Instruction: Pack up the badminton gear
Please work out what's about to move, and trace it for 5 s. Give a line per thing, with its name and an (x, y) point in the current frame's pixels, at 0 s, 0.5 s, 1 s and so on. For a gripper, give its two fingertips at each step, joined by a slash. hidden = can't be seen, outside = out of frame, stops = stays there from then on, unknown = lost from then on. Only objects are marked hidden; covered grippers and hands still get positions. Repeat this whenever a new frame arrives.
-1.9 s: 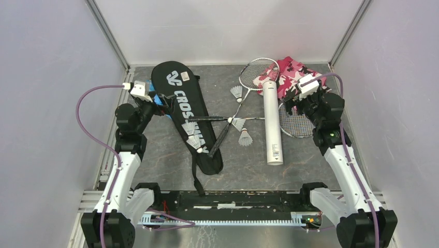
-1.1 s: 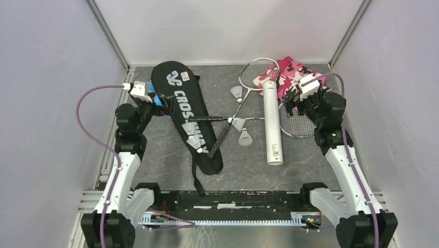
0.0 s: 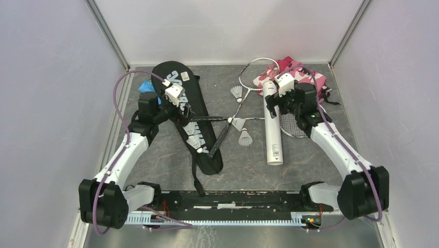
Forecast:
white shuttlecock tube: (272, 123) (272, 123) (273, 123) (274, 118) (269, 114) (263, 126) (263, 129) (265, 130) (269, 132) (270, 131) (272, 126)
clear plastic tube lid: (270, 83) (270, 83) (269, 82) (259, 79) (237, 83) (224, 105) (224, 111) (224, 116) (220, 120) (218, 120) (202, 118)
robot's left gripper: (180, 103)/(194, 113) (183, 107)/(197, 118) (185, 107)/(198, 118) (188, 102)/(201, 114) (204, 96)/(211, 109) (216, 103)/(216, 117) (223, 114)/(222, 121) (223, 120)/(223, 120) (218, 130)/(218, 130) (214, 127)/(214, 127) (198, 117)/(198, 117)
robot's right gripper: (268, 106)/(285, 96) (265, 111)/(282, 105) (264, 114)/(281, 109) (265, 113)/(278, 107) (256, 114)/(262, 102) (251, 130)/(253, 116) (249, 133)/(251, 119) (251, 136)/(252, 122) (255, 137)/(255, 122) (257, 135)/(259, 121) (258, 128)/(262, 114)

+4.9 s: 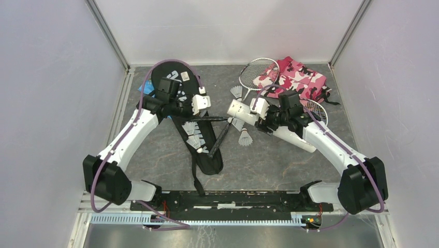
white shuttlecock tube: (272, 126) (272, 124) (272, 124) (272, 125) (272, 127) (272, 127) (276, 114) (272, 110) (265, 117) (264, 119) (264, 121)
clear plastic tube lid: (206, 116) (175, 132) (165, 138) stops
white shuttlecock: (189, 129) (189, 129) (189, 129) (189, 129) (189, 129) (189, 129) (189, 126) (196, 103) (214, 90) (220, 97) (221, 99)
robot's left gripper: (201, 117)/(201, 117) (171, 136)/(171, 136) (166, 137)/(170, 144) (181, 113)/(188, 127) (188, 113)/(192, 122) (189, 125)/(190, 129) (190, 125)/(190, 125) (196, 102)/(196, 102) (214, 91)/(214, 91) (219, 102)/(219, 102) (221, 105)/(222, 107)
robot's right gripper: (258, 128)/(262, 115) (257, 124)/(262, 111) (257, 125)/(262, 112) (258, 127)/(263, 113) (258, 128)/(263, 114) (258, 128)/(263, 115) (262, 114)/(269, 101) (258, 110)/(265, 97) (251, 121)/(255, 107) (249, 123)/(252, 109) (249, 125)/(252, 111)

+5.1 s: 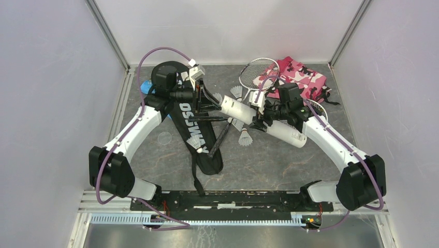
white shuttlecock: (195, 144) (195, 144) (195, 144) (195, 144) (195, 144) (195, 144) (195, 144) (195, 144) (197, 137) (203, 113) (211, 96)
robot's left gripper: (221, 104)/(222, 108) (221, 104)/(222, 110) (221, 105)/(222, 117) (221, 109)/(220, 123) (214, 101)/(216, 119) (200, 113)/(205, 129) (190, 129)/(196, 139) (193, 141)/(196, 144) (196, 138)/(196, 138) (201, 115)/(201, 115) (210, 99)/(210, 99)
robot's right gripper: (249, 125)/(252, 111) (248, 126)/(250, 112) (246, 126)/(249, 111) (246, 126)/(248, 112) (251, 123)/(254, 109) (257, 120)/(262, 107) (258, 121)/(263, 108) (258, 121)/(263, 108) (258, 122)/(263, 109) (258, 123)/(262, 110) (254, 129)/(256, 116)

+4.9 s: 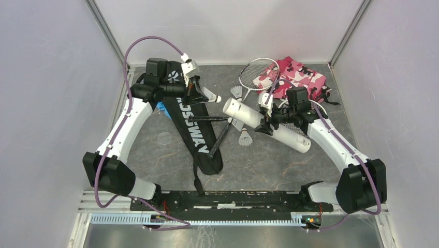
white shuttlecock: (211, 96) (216, 100) (220, 105) (221, 110) hidden hidden hidden (231, 102) (232, 102) (234, 103) hidden
robot's left gripper: (209, 99)/(209, 99) (219, 106)/(219, 106) (218, 111)/(218, 111) (226, 118)/(226, 121) (228, 117)/(228, 128) (231, 118)/(228, 131) (232, 117)/(229, 131) (225, 103)/(226, 122) (225, 104)/(226, 122) (234, 112)/(233, 128) (230, 106)/(232, 125)

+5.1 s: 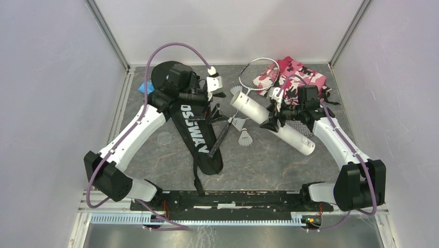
white shuttlecock tube: (273, 123) (284, 117) (293, 113) (294, 114) (293, 114) (293, 114) (292, 114) (288, 118) (281, 122) (275, 126) (272, 126)
white shuttlecock: (245, 138) (245, 138) (245, 138) hidden (245, 138) (245, 139) (245, 140) (236, 123) (221, 105) (222, 104) (225, 105)
robot's left gripper: (227, 98)/(230, 117) (223, 105)/(229, 122) (240, 123)/(244, 138) (246, 132)/(250, 142) (246, 133)/(247, 137) (248, 136)/(248, 136) (250, 135)/(250, 135) (235, 114)/(235, 114) (218, 97)/(218, 97) (220, 96)/(220, 96) (222, 99)/(222, 99)
robot's right gripper: (260, 125)/(263, 112) (270, 113)/(278, 103) (279, 108)/(289, 99) (280, 108)/(290, 100) (279, 108)/(289, 100) (279, 109)/(289, 100) (279, 109)/(288, 100) (275, 116)/(282, 106) (265, 128)/(268, 115) (260, 131)/(261, 118) (259, 131)/(260, 118)

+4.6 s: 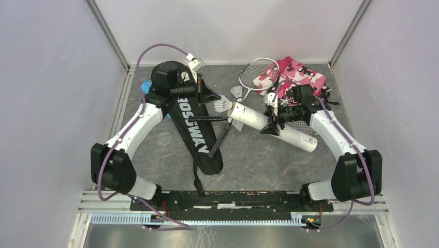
white shuttlecock tube: (273, 127) (272, 126) (271, 125) (270, 125) (271, 126) (272, 126) (273, 126) (277, 123) (288, 118) (297, 114) (300, 114)
white shuttlecock: (223, 104) (226, 105) (229, 105) (231, 107) (232, 108) hidden hidden hidden hidden hidden hidden
robot's left gripper: (221, 97)/(221, 97) (225, 101)/(225, 101) (228, 103)/(230, 106) (220, 98)/(227, 107) (223, 100)/(226, 112) (237, 116)/(238, 125) (236, 112)/(236, 126) (222, 94)/(227, 109) (219, 102)/(229, 115) (239, 117)/(249, 132) (239, 116)/(247, 130)
robot's right gripper: (260, 131)/(261, 118) (258, 131)/(258, 118) (257, 130)/(257, 116) (257, 129)/(259, 115) (258, 130)/(259, 117) (258, 130)/(259, 117) (259, 129)/(261, 116) (264, 125)/(267, 113) (273, 113)/(281, 103) (285, 107)/(296, 99) (286, 108)/(297, 100)

